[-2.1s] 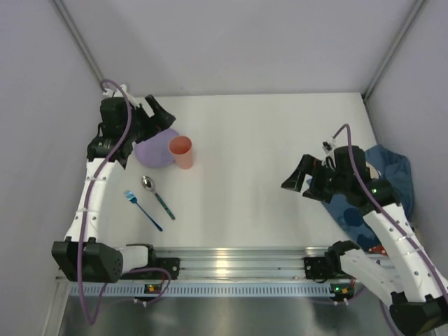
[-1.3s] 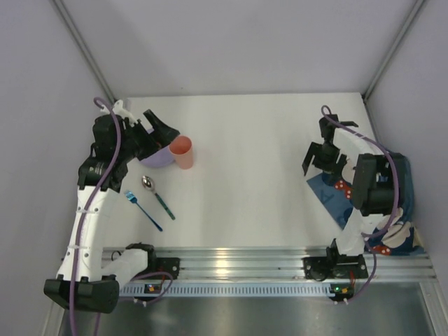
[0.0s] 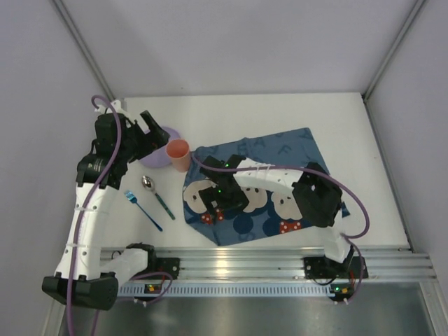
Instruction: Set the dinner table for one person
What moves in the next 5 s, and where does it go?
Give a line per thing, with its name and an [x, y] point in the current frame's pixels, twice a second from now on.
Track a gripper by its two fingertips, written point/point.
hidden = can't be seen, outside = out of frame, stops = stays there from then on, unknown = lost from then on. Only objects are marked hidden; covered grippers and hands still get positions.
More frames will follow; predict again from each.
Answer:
blue cartoon placemat: [260, 188] [260, 190] [260, 190] [268, 193] [272, 195] stops
orange cup: [178, 155] [175, 158] [174, 159] [174, 159] [174, 159] [177, 158] [188, 153] [213, 147] [239, 155] [296, 146] [309, 145]
robot's left gripper: [146, 147]/[168, 135] [149, 151]/[171, 140] [153, 155]/[175, 145] [151, 158]/[175, 148] [152, 161]/[175, 153] [155, 162]/[172, 157] [175, 147]/[175, 147] [202, 144]/[202, 144] [203, 146]/[219, 147] [159, 147]/[185, 142] [151, 161]/[175, 153]
robot's right gripper: [215, 222]/[236, 213] [228, 183]/[252, 178] [272, 176]/[272, 176] [289, 181]/[289, 181] [292, 188]/[292, 188] [297, 175]/[297, 175] [266, 159]/[276, 161] [222, 143]/[235, 145] [232, 159]/[233, 159] [306, 149]/[306, 149] [320, 148]/[321, 148]

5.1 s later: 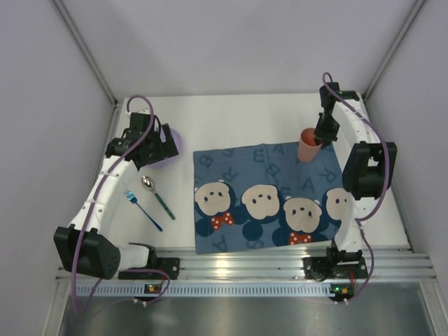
purple plate: [158, 147] [158, 147] [159, 146] [165, 142] [190, 144] [258, 173] [265, 190] stops
robot's left gripper: [150, 160]/[174, 152] [140, 160]/[161, 149] [139, 166]/[155, 153] [150, 159]/[152, 157] [166, 137]/[166, 137] [235, 170]/[235, 170] [235, 180]/[247, 181] [196, 154]/[208, 151] [194, 158]/[203, 155] [188, 159]/[196, 157] [198, 155]/[198, 155]
robot's right gripper: [319, 147]/[322, 148] [313, 136]/[338, 144] [311, 165]/[339, 173] [314, 178]/[342, 186] [312, 165]/[340, 174] [310, 172]/[337, 180] [313, 181]/[340, 189] [314, 183]/[341, 192] [314, 185]/[342, 194] [315, 187]/[342, 197] [314, 190]/[342, 200]

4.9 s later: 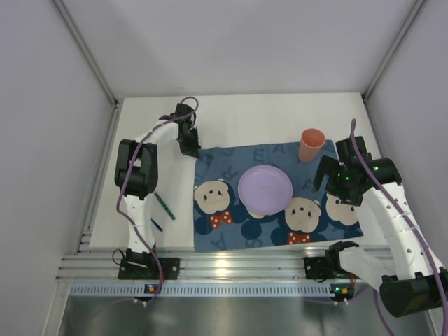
blue cartoon placemat: [273, 195] [265, 192] [260, 190] stops
orange cup: [311, 145] [305, 143] [300, 141] stops
purple plate: [265, 190] [258, 186] [253, 185] stops
green-handled spoon: [158, 197] [158, 197] [158, 197] [158, 197] [158, 197] [158, 197] [169, 186] [208, 144] [239, 150] [242, 152] [250, 157]
robot's left gripper: [198, 157]/[198, 157] [188, 152]/[188, 152] [167, 147]/[182, 142] [156, 192]/[169, 187] [155, 197]/[166, 192] [156, 198]/[165, 194] [163, 190]/[164, 189] [217, 140]/[217, 139] [239, 149]/[240, 149] [239, 152]/[240, 152] [223, 152]/[238, 149]
robot's right gripper: [314, 190]/[341, 200] [315, 190]/[342, 200] [313, 191]/[340, 201] [309, 191]/[336, 198] [309, 192]/[336, 198] [309, 192]/[337, 198] [306, 192]/[333, 198] [263, 170]/[284, 175] [237, 174]/[255, 175] [242, 177]/[242, 177] [265, 177]/[266, 177]

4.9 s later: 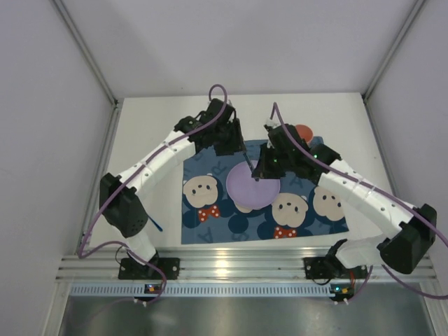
green-handled spoon: [244, 153] [283, 180] [299, 193] stops
blue fork: [143, 210] [143, 210] [143, 210] [143, 210] [143, 210] [143, 210] [143, 210] [145, 208] [151, 179] [179, 165] [206, 188]
robot's left gripper: [233, 152]/[244, 150] [178, 162]/[191, 157] [169, 173]/[182, 168] [165, 177]/[177, 172] [141, 182]/[154, 174] [134, 211]/[145, 199] [144, 217]/[149, 209] [151, 215]/[152, 214] [151, 203]/[151, 203] [181, 166]/[181, 166] [207, 197]/[207, 197]
robot's right gripper: [255, 174]/[255, 174] [300, 200]/[300, 200] [299, 201]/[300, 201] [299, 206]/[313, 208] [298, 201]/[316, 203] [292, 196]/[312, 199] [289, 201]/[309, 203] [290, 201]/[310, 202] [291, 200]/[311, 202] [293, 196]/[314, 199] [298, 200]/[318, 205]

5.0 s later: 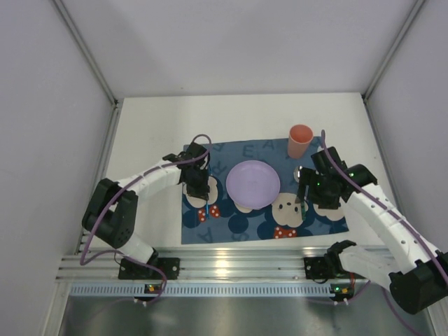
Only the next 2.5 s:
robot's left gripper: [207, 198]/[207, 198] [208, 200]/[208, 200] [201, 198]/[209, 197] [163, 165]/[181, 165] [142, 184]/[162, 182] [149, 166]/[166, 164]
robot's right gripper: [298, 201]/[319, 205] [298, 203]/[320, 208] [299, 205]/[322, 209] [301, 185]/[325, 187] [310, 197]/[331, 196] [299, 180]/[322, 181]

